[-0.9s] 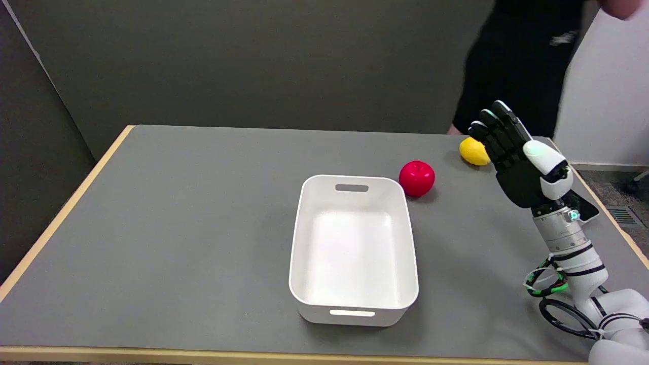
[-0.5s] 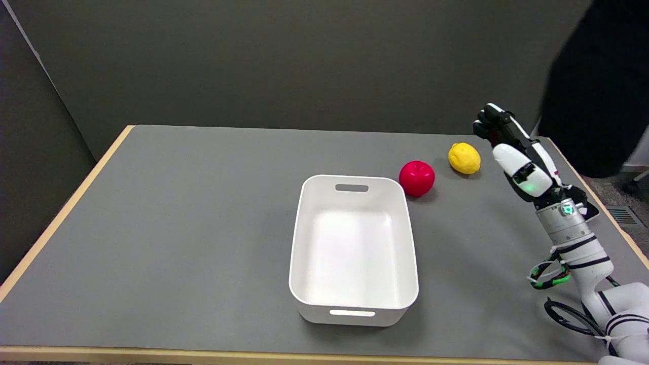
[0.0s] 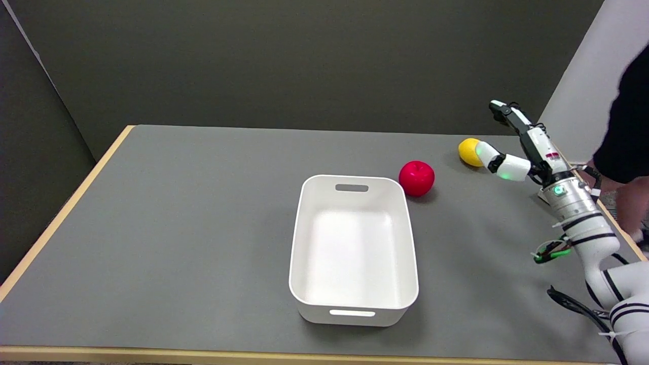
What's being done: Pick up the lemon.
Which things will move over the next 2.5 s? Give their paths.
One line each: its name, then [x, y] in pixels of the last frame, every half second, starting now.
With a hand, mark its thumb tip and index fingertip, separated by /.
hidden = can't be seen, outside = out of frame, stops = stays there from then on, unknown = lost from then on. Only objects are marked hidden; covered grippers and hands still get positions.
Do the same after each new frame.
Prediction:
yellow lemon: [473, 152] [464, 156] [465, 152] [451, 158] [452, 156] [445, 158]
five-fingered robot hand: [480, 147]/[492, 103] [472, 152]/[491, 118] [457, 167]/[478, 141] [449, 171]/[467, 146] [447, 167]/[463, 145] [437, 175]/[457, 146]

